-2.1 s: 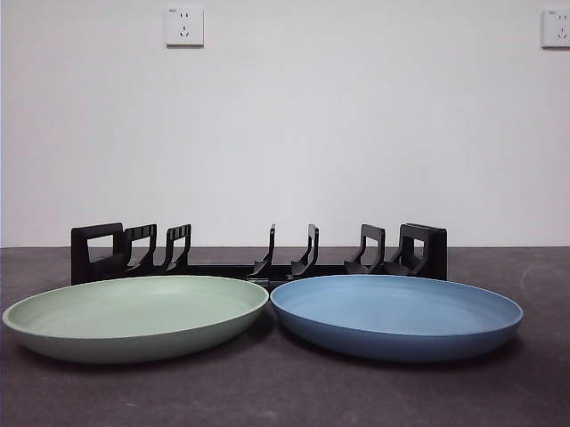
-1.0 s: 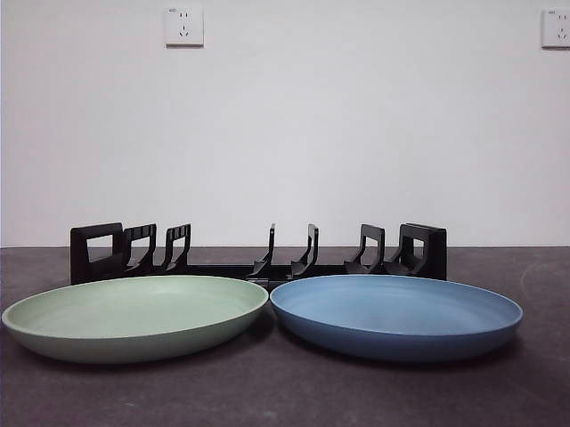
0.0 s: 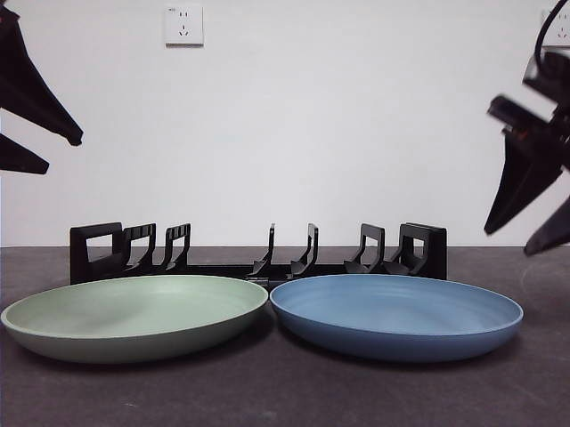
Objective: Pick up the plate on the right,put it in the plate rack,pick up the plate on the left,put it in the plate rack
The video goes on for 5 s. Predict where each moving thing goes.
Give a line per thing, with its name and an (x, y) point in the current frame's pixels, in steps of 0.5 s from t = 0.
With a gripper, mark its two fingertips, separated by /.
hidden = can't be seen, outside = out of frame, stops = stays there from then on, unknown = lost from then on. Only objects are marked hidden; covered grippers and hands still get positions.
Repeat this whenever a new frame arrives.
blue plate: (396, 318) (396, 318) (410, 285) (398, 255) (400, 262) (392, 259) (385, 262) (363, 74) (233, 33) (177, 113) (169, 177)
left gripper: (78, 140)/(46, 168) (87, 156)/(54, 182) (138, 69)/(118, 101) (277, 135)/(261, 145) (329, 226)/(326, 258) (351, 251)/(349, 284) (365, 265)/(360, 292) (436, 62)/(435, 83) outside (190, 47)/(177, 46) (186, 118)/(172, 119)
right gripper: (488, 231)/(527, 252) (490, 309)/(519, 320) (504, 281)/(517, 286) (492, 252)/(503, 258) (497, 253)/(508, 259) (490, 250)/(502, 256) (481, 215)/(495, 222) (512, 54)/(526, 77) (523, 46)/(545, 60) stops

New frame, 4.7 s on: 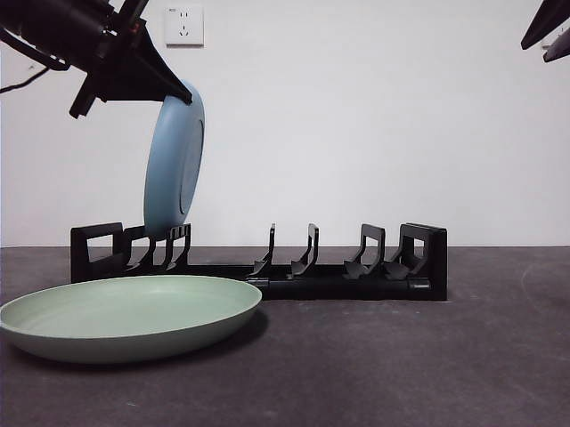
blue plate: (174, 160) (166, 191) (165, 200) stops
pale green plate: (130, 318) (130, 318) (130, 318) (130, 318) (133, 319) (150, 321) (234, 257) (316, 167) (343, 139) (434, 122) (433, 90)
left gripper: (190, 99)/(176, 98) (182, 135)/(168, 138) (173, 39)/(148, 66) outside outside outside outside (379, 169)/(363, 182) (383, 145)/(373, 165) outside outside
right gripper: (523, 46)/(545, 60) (522, 46)/(544, 60) (430, 68)/(447, 87) (298, 192)/(326, 212) (248, 286)/(277, 301) (276, 291)/(291, 299) (349, 231)/(358, 236) (420, 143)/(431, 148) (451, 108)/(468, 118) outside outside

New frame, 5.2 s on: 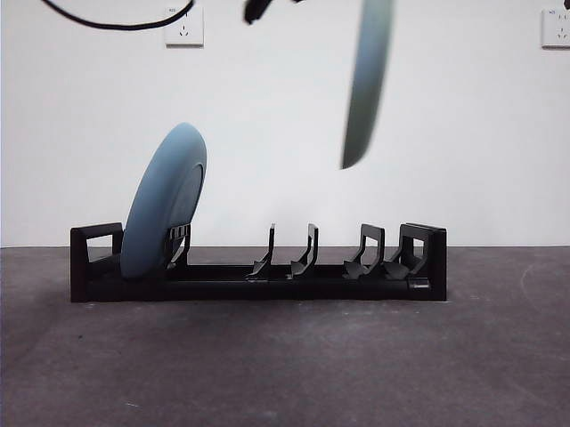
pale green plate: (369, 76) (296, 105) (304, 182) (307, 206) stops
left gripper: outside (310, 33)/(296, 37) (322, 117)/(308, 123) (329, 139)/(309, 156) outside outside outside outside outside outside outside
right gripper: outside outside outside outside outside outside (557, 49)/(568, 56) (557, 76)/(567, 81) stops

